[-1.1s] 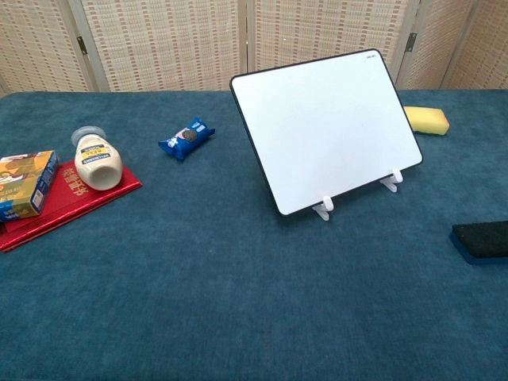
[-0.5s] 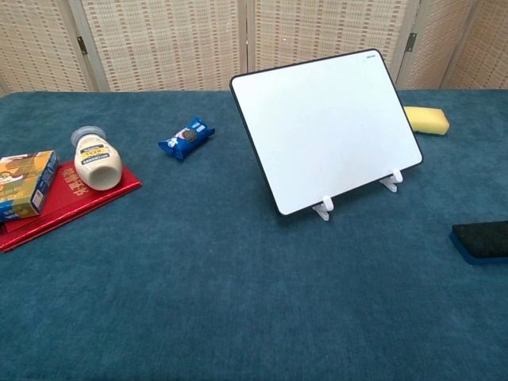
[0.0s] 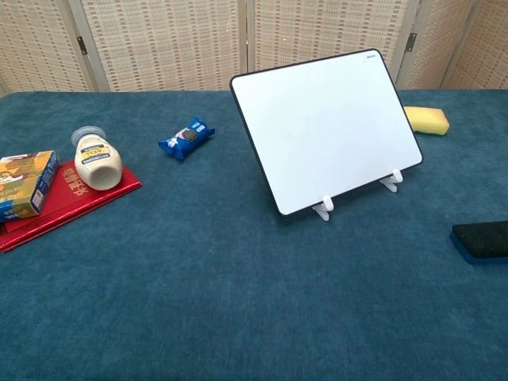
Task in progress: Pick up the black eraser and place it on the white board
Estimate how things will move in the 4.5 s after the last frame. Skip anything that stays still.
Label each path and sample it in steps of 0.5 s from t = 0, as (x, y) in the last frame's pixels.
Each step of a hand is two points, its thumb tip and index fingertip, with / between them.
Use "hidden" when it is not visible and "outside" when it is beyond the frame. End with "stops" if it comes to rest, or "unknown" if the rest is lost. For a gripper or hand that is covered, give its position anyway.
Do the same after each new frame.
black eraser with blue base: (490, 242) (490, 242) (490, 243) (490, 232) (465, 168) (378, 116) (345, 107) stops
five-fingered robot hand: outside outside (506, 264)/(493, 217) (506, 251)/(493, 212) (486, 187)/(470, 150) (387, 135)/(384, 101) (353, 125)/(351, 89) (354, 128)/(347, 71) (423, 114)/(411, 10) outside

